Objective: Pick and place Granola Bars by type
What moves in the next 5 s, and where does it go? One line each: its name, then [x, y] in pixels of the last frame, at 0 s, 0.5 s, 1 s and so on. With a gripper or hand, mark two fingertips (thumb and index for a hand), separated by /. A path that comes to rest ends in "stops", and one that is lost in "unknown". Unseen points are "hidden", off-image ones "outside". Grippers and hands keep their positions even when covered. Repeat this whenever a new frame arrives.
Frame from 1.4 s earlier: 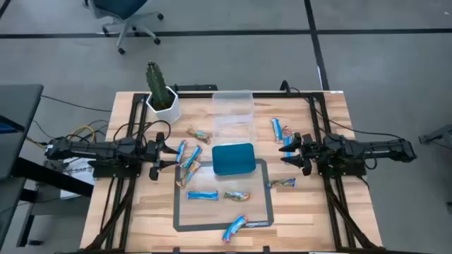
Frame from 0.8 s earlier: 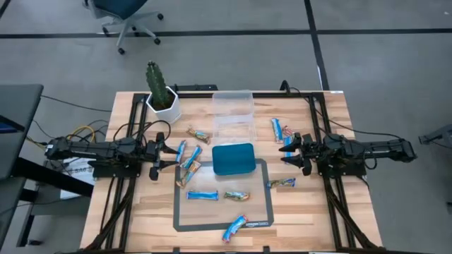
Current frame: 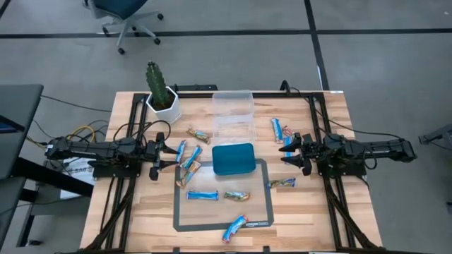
blue granola bar: [181, 151] [181, 151] [181, 151] [181, 151] [181, 151] [181, 151] [181, 151] [181, 151] [182, 152] [182, 149] [193, 126]
robot's left gripper: [180, 154]/[179, 161] [180, 155]/[179, 162] [180, 156]/[179, 158] [178, 143]/[180, 146] [181, 145]/[187, 148] [178, 143]/[184, 147] [177, 146]/[184, 151] [179, 149]/[186, 154] [182, 151]/[184, 153] [184, 147]/[187, 148] [196, 124]/[198, 125]

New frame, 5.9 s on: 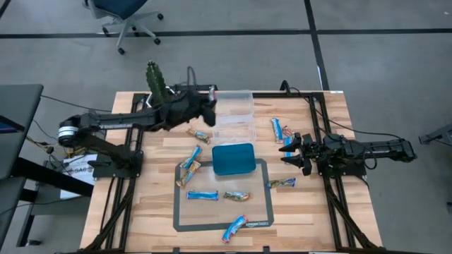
blue granola bar: [212, 97] [226, 84] [229, 95] [229, 95] [237, 107] stops
operator's hand: outside [226, 253]/[243, 239] [208, 249]/[230, 244] [208, 248]/[231, 244] [208, 250]/[231, 246] outside outside outside outside outside outside
robot's left gripper: [214, 96]/[217, 98] [231, 81]/[233, 83] [230, 90]/[232, 93] [231, 91]/[233, 94] [230, 90]/[233, 94] [231, 83]/[235, 88] [210, 98]/[214, 102] [183, 127]/[186, 130] [173, 137]/[177, 140] [181, 147]/[185, 150] [189, 151]/[193, 155]

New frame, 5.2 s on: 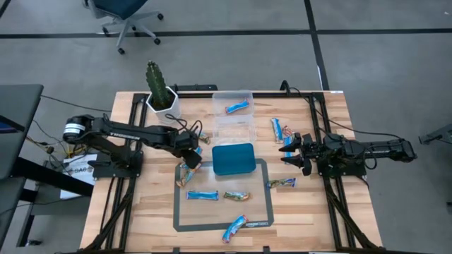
blue granola bar: [191, 157] [191, 157] [191, 157] [191, 157] [191, 155] [194, 137] [197, 119] [202, 98] [223, 80] [230, 91] [228, 99]
robot's left gripper: [190, 153]/[194, 156] [190, 152]/[194, 156] [192, 153]/[196, 157] [193, 154]/[196, 158] [195, 156]/[195, 157] [197, 151]/[197, 151] [199, 120]/[199, 120] [204, 100]/[204, 101] [225, 82]/[225, 83] [231, 93]/[232, 93] [230, 98]/[230, 98]

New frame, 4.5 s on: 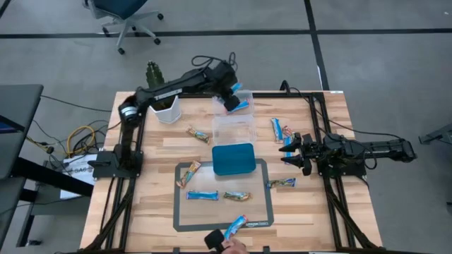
blue granola bar: [230, 91] [228, 99] [234, 109] [235, 115] stops
operator's hand: [212, 253]/[223, 243] [206, 252]/[225, 243] [207, 251]/[229, 242] [210, 253]/[232, 239] outside outside outside outside outside outside outside
robot's left gripper: [231, 93]/[232, 93] [230, 98]/[230, 98] [228, 96]/[231, 100] [230, 93]/[232, 97] [215, 116]/[217, 119] [197, 148]/[198, 151] [184, 166]/[185, 170] [185, 177]/[186, 181] [213, 202]/[214, 207] [230, 214]/[235, 224] [231, 221]/[235, 229]

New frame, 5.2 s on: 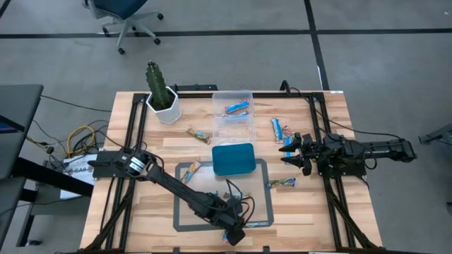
blue granola bar: [234, 228] [234, 228] [235, 227] [235, 228] [236, 228] [238, 228] [241, 214] [238, 170] [233, 120] [232, 100] [232, 99]
blue office chair: [124, 16] [124, 16] [124, 16] [124, 16] [124, 16] [124, 16] [124, 16] [132, 16] [170, 18] [221, 20] [271, 21]
robot's left gripper: [230, 221]/[235, 229] [227, 229]/[232, 237] [227, 233]/[232, 240] [228, 234]/[229, 236] [228, 235]/[229, 236] [233, 236]/[234, 237] [241, 225]/[241, 226] [236, 176]/[237, 177] [226, 124]/[227, 125] [228, 92]/[229, 93] [228, 101]/[228, 101]

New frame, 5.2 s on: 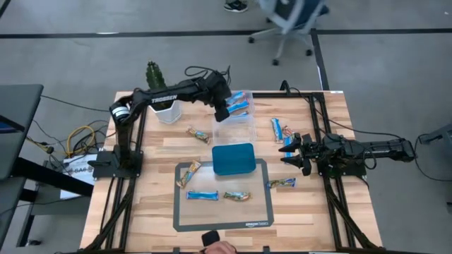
blue granola bar: [232, 99] [230, 111] stops
blue office chair: [291, 21] [342, 18] [368, 25] [383, 38] [393, 48] [397, 78] [407, 123] [418, 187] [421, 223] hidden hidden
hand on the left: outside outside outside outside outside outside [428, 62]/[420, 70] [441, 102]/[434, 109] outside outside outside
hand on the right: outside outside outside outside outside outside [430, 64]/[437, 73] [443, 103]/[449, 109] outside outside outside
robot's left gripper: [227, 104]/[227, 104] [224, 98]/[226, 102] [222, 110]/[224, 115] [201, 139]/[202, 144] [186, 152]/[185, 158] [179, 151]/[178, 158] stops
robot's right gripper: [280, 159]/[278, 151] [280, 159]/[278, 151] [280, 159]/[278, 151] [280, 159]/[278, 151] [280, 159]/[278, 151] [280, 159]/[278, 151] [280, 159]/[278, 151] [280, 159]/[278, 151] [280, 159]/[278, 151] [281, 158]/[279, 151] [280, 144]/[279, 142]

